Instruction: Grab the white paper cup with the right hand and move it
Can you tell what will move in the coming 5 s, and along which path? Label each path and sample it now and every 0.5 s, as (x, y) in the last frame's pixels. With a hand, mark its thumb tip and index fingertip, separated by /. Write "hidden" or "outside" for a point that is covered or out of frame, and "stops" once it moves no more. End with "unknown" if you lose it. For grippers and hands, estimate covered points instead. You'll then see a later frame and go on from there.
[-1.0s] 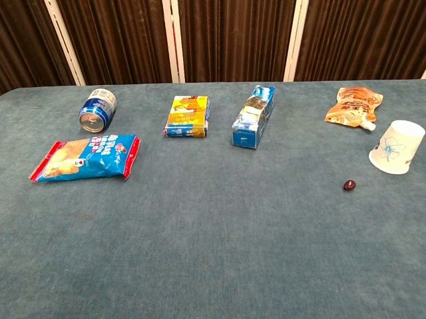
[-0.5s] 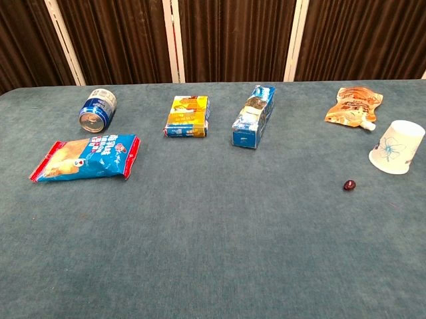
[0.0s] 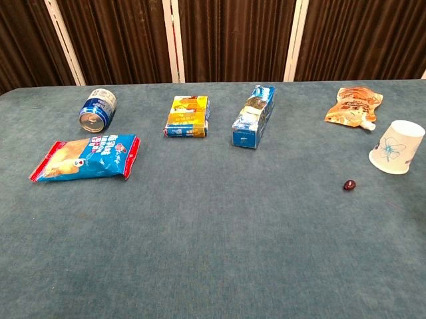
white paper cup: (396, 148) (396, 148) (397, 148) (399, 148) (401, 148) (397, 142) (345, 137) (343, 158) (353, 158) (366, 163) (366, 171)
small dark red bead: (349, 185) (349, 185) (349, 185) (349, 185) (349, 185) (349, 185) (349, 185) (351, 186) (357, 188) (357, 191) hidden
right robot hand: outside (410, 141)/(385, 85) (398, 142)/(378, 100) (406, 144)/(389, 118) (411, 145)/(395, 126) (407, 138)/(392, 121) (358, 134)/(339, 114) (354, 155)/(336, 136) (365, 156)/(345, 136) (378, 159)/(358, 140) (383, 174)/(351, 133)

